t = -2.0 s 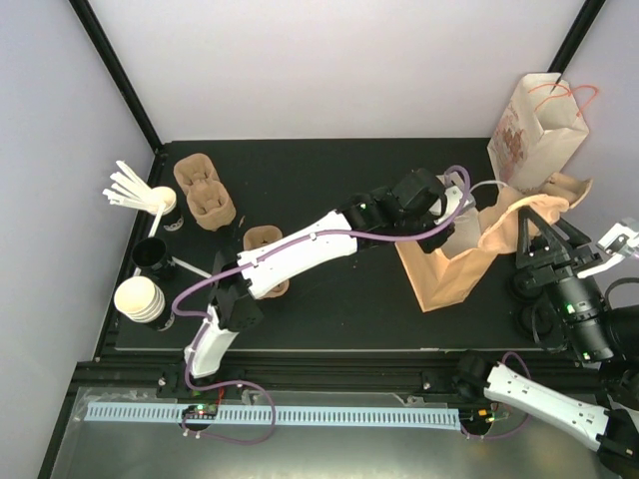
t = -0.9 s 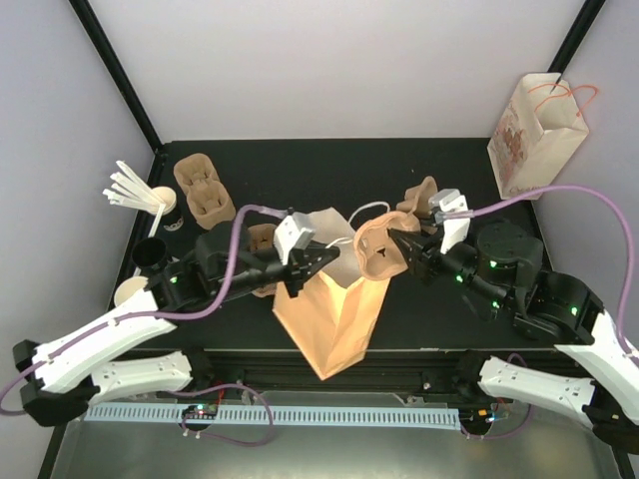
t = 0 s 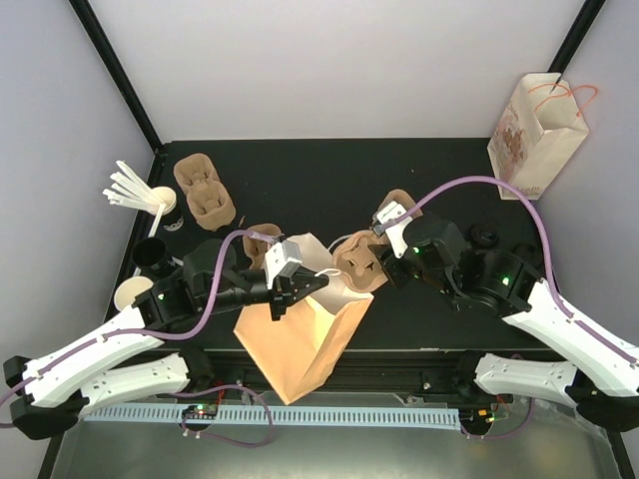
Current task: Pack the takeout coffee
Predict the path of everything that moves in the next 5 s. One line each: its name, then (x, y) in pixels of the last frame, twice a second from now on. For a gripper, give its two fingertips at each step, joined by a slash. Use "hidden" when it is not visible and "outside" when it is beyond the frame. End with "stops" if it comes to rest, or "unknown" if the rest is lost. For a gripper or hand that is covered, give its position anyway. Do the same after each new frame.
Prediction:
brown paper bag: (303, 320) (298, 336) (288, 339) (290, 340) (292, 340) (295, 343) (297, 342) (299, 336) (303, 335) (295, 336) (279, 337)
cardboard cup carrier: (375, 242) (360, 259) (333, 285) (318, 299) (304, 312) (298, 329) (297, 336) (298, 329) (299, 332) (294, 333) (284, 333)
left gripper: (327, 278)/(327, 282) (319, 282)/(319, 286) (291, 268)/(300, 287) (274, 271)/(278, 288) (257, 275)/(257, 289) (259, 279)/(254, 293) (261, 280)/(253, 292) (264, 285)/(258, 292) (278, 301)/(274, 305) (274, 301)/(276, 311) (267, 295)/(281, 318)
right gripper: (369, 247)/(372, 244) (351, 269)/(354, 265) (328, 298)/(331, 294) (315, 318)/(318, 314) (302, 339)/(305, 334) (296, 355)/(299, 349) (293, 359)/(296, 353) (295, 349)/(297, 343) (298, 348)/(301, 339) (295, 337)/(298, 325) (290, 314)/(293, 302)

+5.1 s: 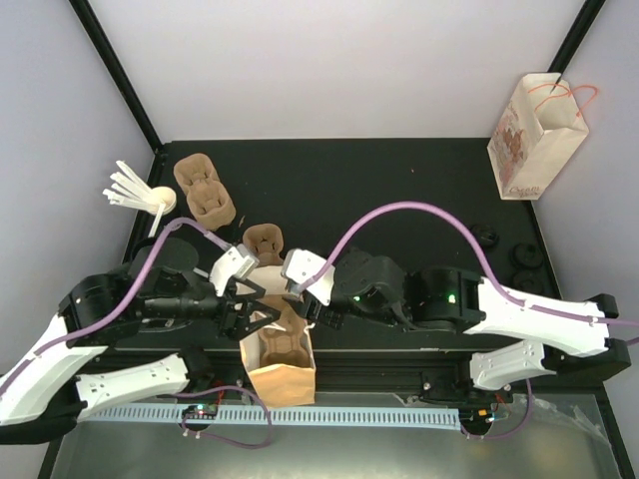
brown paper bag: (279, 337) (279, 337) (281, 334) (310, 303) (324, 296) (323, 296) (309, 298) (303, 298) stops
cardboard cup carrier: (284, 333) (284, 333) (285, 327) (312, 300) (323, 293) (319, 294) (313, 296) (310, 296) stops
left gripper: (265, 291)/(280, 315) (266, 309)/(279, 337) (280, 317)/(286, 332) (304, 291)/(303, 297) (281, 258)/(275, 274) (289, 238)/(282, 252) (320, 237)/(315, 245) (316, 274)/(315, 281) (306, 307)/(309, 315) (315, 288)/(315, 294) (315, 268)/(313, 273)
right gripper: (289, 306)/(293, 295) (298, 310)/(302, 297) (306, 291)/(309, 275) (358, 253)/(356, 239) (394, 262)/(391, 248) (390, 258)/(386, 246) (375, 250)/(370, 240) (346, 252)/(342, 243) (324, 258)/(321, 251) (333, 267)/(331, 260) (340, 271)/(338, 264)

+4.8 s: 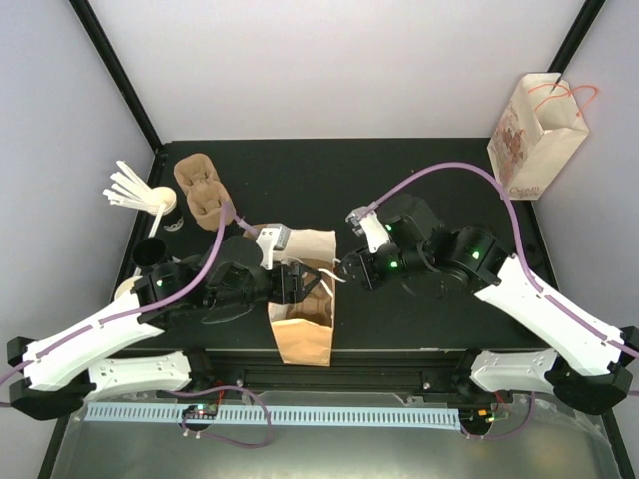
brown paper bag: (304, 298) (296, 295) (292, 293) (292, 293) (292, 293) (292, 293) (296, 290) (312, 280) (332, 272) (349, 270) (348, 283)
cardboard cup carrier: (310, 296) (304, 294) (301, 292) (301, 292) (301, 292) (301, 292) (303, 291) (315, 277) (335, 271) (356, 281) (357, 293)
left gripper: (321, 274)/(319, 279) (301, 255)/(301, 261) (282, 242)/(283, 248) (269, 244)/(270, 250) (270, 254)/(271, 260) (273, 260)/(274, 265) (278, 255)/(277, 261) (301, 250)/(299, 256) (325, 243)/(322, 249) (341, 235)/(338, 241) (344, 244)/(341, 250)
right gripper: (339, 272)/(337, 265) (342, 268)/(339, 262) (331, 254)/(328, 248) (319, 252)/(317, 244) (333, 284)/(333, 274) (337, 296)/(339, 287) (338, 298)/(340, 289) (349, 310)/(351, 302) (367, 292)/(375, 282) (374, 255)/(392, 241) (371, 272)/(385, 261)

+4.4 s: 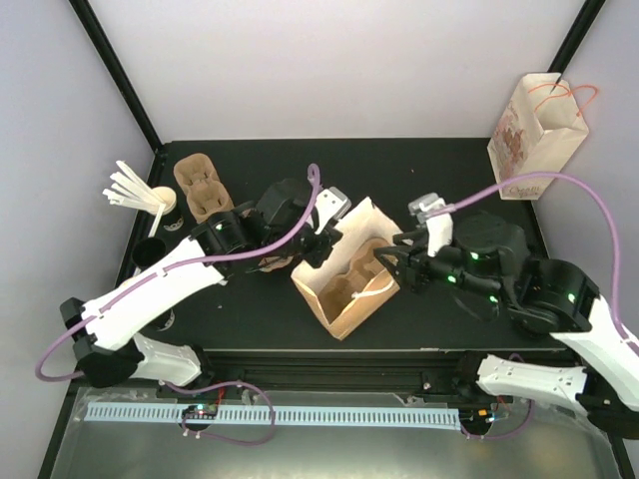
brown paper bag: (349, 268) (348, 281) (347, 294) (345, 304) (345, 304) (348, 306) (351, 310) stops
cardboard cup carrier: (355, 279) (357, 291) (358, 303) (359, 313) (358, 313) (359, 315) (359, 318) (359, 321) stops
left gripper: (340, 234)/(337, 239) (344, 243)/(341, 248) (347, 253)/(344, 257) (349, 260)/(346, 264) (345, 260)/(342, 264) (343, 262)/(340, 266) (343, 266)/(340, 270) (344, 270)/(341, 274) (348, 269)/(345, 273) stops
right gripper: (374, 252)/(393, 238) (372, 269)/(386, 258) (369, 286)/(379, 278) (363, 304)/(370, 298) (347, 322)/(355, 317) (349, 324)/(358, 319) (353, 326)/(362, 320) (357, 327)/(365, 321) (355, 326)/(364, 320) (353, 325)/(362, 319) (350, 325)/(359, 319)

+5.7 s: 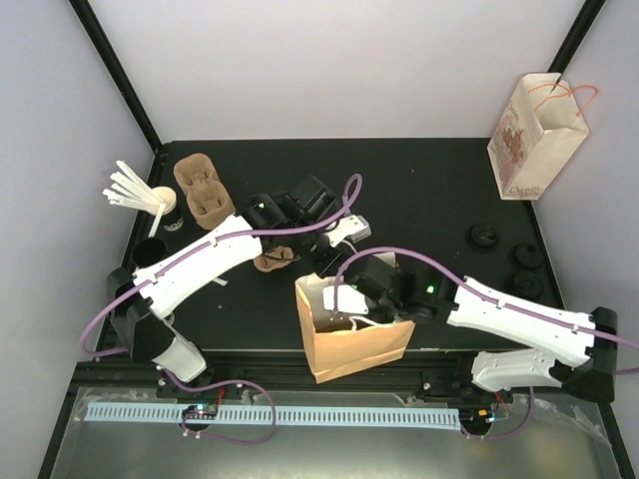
brown paper bag: (352, 319) (351, 256) (342, 203) (326, 184) stops
cardboard cup carrier: (356, 326) (350, 272) (339, 226) (326, 205) stops
left gripper: (353, 268)/(350, 272) (343, 214)/(341, 218) (335, 163)/(333, 168) (329, 135)/(328, 140) (302, 158)/(300, 168) (244, 208)/(240, 226) (190, 254)/(184, 272) (156, 282)/(148, 293) (152, 283)/(143, 293) (148, 281)/(139, 290) (141, 276)/(132, 285)
right gripper: (363, 317)/(372, 310) (373, 263)/(388, 252) (376, 231)/(396, 219) (368, 246)/(388, 237) (361, 263)/(378, 255) (349, 276)/(365, 270) (345, 278)/(361, 274) (345, 286)/(360, 282) stops

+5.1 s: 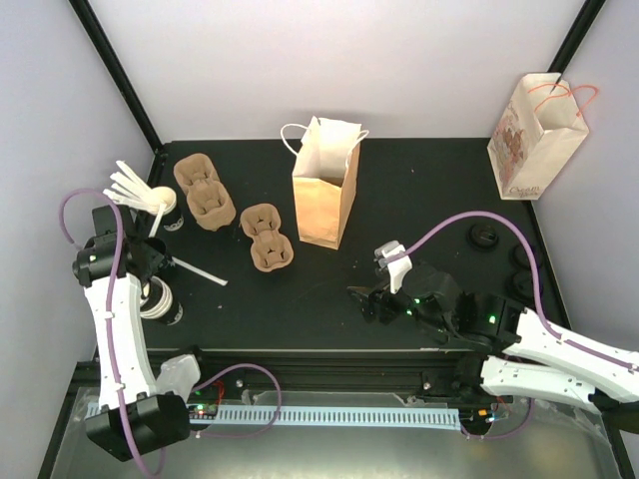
black paper cup with white rim: (139, 289) (135, 258) (151, 225) (278, 242) (336, 267) (348, 267) stops
left gripper: (140, 275)/(131, 284) (130, 249)/(122, 259) (146, 217)/(143, 229) (270, 230)/(267, 241) (339, 255)/(334, 265) (340, 257)/(332, 264) (340, 257)/(333, 267) (340, 256)/(334, 270) (335, 259)/(329, 273) stops
right gripper: (346, 288)/(360, 285) (345, 289)/(359, 286) (346, 288)/(360, 285) (360, 283)/(373, 278) (401, 270)/(405, 259) (405, 283)/(411, 266) (416, 263)/(424, 245) (427, 241)/(438, 222) (445, 221)/(457, 208) (461, 213)/(475, 206) (468, 216)/(483, 212)

